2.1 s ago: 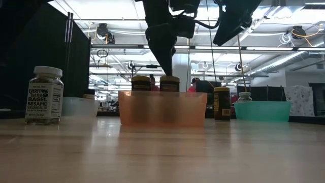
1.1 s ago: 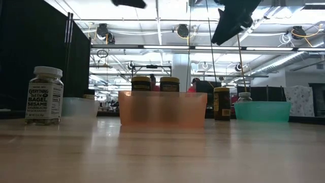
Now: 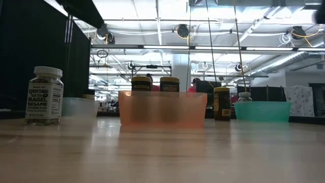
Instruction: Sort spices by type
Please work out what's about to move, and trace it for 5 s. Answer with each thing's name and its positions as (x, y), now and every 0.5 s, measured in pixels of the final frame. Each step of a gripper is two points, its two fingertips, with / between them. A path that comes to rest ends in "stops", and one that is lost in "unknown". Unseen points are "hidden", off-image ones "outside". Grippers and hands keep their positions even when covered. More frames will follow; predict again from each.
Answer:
dark green rectangular spice tin: hidden hidden hidden hidden hidden (267, 24) (180, 21) (153, 21) (142, 21) (144, 21) (149, 3)
robot's left gripper: (100, 27)/(102, 23) (102, 23)/(107, 20) (103, 22)/(108, 19) (103, 22)/(107, 20) (103, 22)/(107, 20) (111, 16)/(112, 10) (132, 9)/(128, 2) (141, 17)/(141, 15) (140, 23)/(140, 23) (139, 24)/(139, 24) (148, 4)/(148, 2)
robot's right gripper: outside outside outside outside outside (324, 30)/(310, 37) (171, 21)/(170, 21) (150, 29)/(149, 27) (145, 26)/(144, 24) (150, 24)/(148, 21) (173, 2)/(171, 7)

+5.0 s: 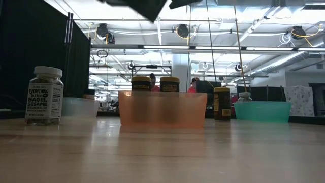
dark green rectangular spice tin: (149, 3) hidden hidden hidden hidden hidden (180, 10) (180, 14) (181, 22) (182, 27) (182, 27)
robot's left gripper: (148, 4)/(148, 2) outside outside outside outside outside (159, 3)/outside (159, 2)/outside (164, 1)/outside (156, 14)/(158, 10) (167, 11)/(169, 5)
robot's right gripper: (173, 2)/(171, 7) outside outside outside outside outside (187, 7)/(187, 8) (188, 21)/(188, 22) (189, 27)/(189, 28) (190, 33)/(190, 34) (190, 34)/(190, 35)

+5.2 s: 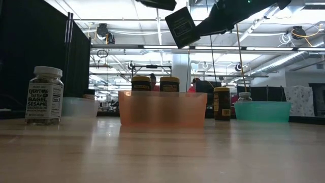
dark green rectangular spice tin: (182, 27) (181, 28) (177, 30) (142, 45) (111, 64) (91, 72) (81, 77) (78, 86) (76, 97) (75, 102) (74, 104)
robot's left gripper: (173, 10)/(175, 6) (179, 26)/(180, 26) (176, 27)/(177, 27) (140, 41)/(142, 42) (102, 62)/(107, 63) (90, 70)/(95, 71) (73, 71)/(79, 71) (73, 81)/(79, 81) (71, 89)/(78, 90) (69, 91)/(77, 93) (65, 92)/(73, 94)
robot's right gripper: (190, 34)/(190, 35) (191, 34)/(190, 35) (190, 33)/(191, 35) (195, 19)/(196, 24) (195, 19)/(197, 24) (199, 26)/(199, 31) stops

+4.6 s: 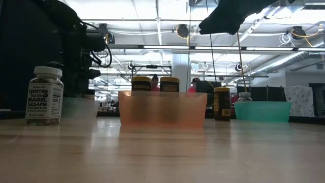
robot's left gripper: (69, 91)/(77, 93) (66, 91)/(74, 94) (65, 87)/(76, 91) (96, 62)/(104, 62) (111, 45)/(111, 41) (112, 39)/(110, 34) (111, 39)/(109, 34) (78, 50)/(68, 40) (53, 67)/(38, 57) (57, 80)/(38, 75) (49, 98)/(30, 99)
robot's right gripper: (199, 27)/(200, 32) (199, 28)/(200, 33) (199, 28)/(200, 32) (200, 32)/(204, 37) (192, 31)/(195, 38) outside/(227, 5) outside/(321, 4) (266, 8)/(263, 23) (242, 18)/(241, 29) (240, 20)/(238, 31) (237, 18)/(236, 29)

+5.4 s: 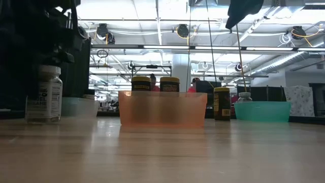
white-lidded bagel sesame seasoning jar: (44, 94) (88, 46) (126, 21) (147, 25) (157, 24) (168, 25) (197, 12) (208, 0) (206, 0) stops
robot's left gripper: (48, 96)/(33, 97) (79, 51)/(67, 46) (132, 19)/(125, 13) (148, 32)/(145, 28) (155, 23)/(154, 18) (158, 19)/(155, 13) (157, 19)/(153, 11) outside outside outside outside
robot's right gripper: (230, 19)/(228, 28) (204, 8)/(204, 17) outside/(161, 10) (155, 28)/(157, 35) (155, 26)/(159, 35) (163, 35)/(164, 38) (196, 10)/(196, 18) outside outside outside/(197, 0) outside/(195, 1)

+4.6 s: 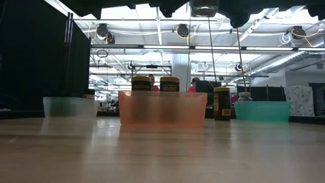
white-lidded bagel sesame seasoning jar: (205, 0) (204, 1) (186, 13) (172, 23) (177, 25) (200, 38) (223, 52) (241, 68) (250, 85) (256, 100) (256, 105)
robot's left gripper: outside outside (206, 2)/outside (181, 22)/(184, 20) (181, 23)/(184, 22) (181, 20)/(184, 19) (172, 28)/(178, 32) (147, 17)/(153, 22) outside outside outside
robot's right gripper: outside/(197, 0) outside/(195, 2) (202, 2)/(199, 19) outside/(206, 4) outside/(182, 2) outside/(177, 6) (195, 17)/(201, 24) (252, 59)/(262, 59) (252, 75)/(262, 74) (249, 93)/(259, 93) (248, 95)/(259, 95)

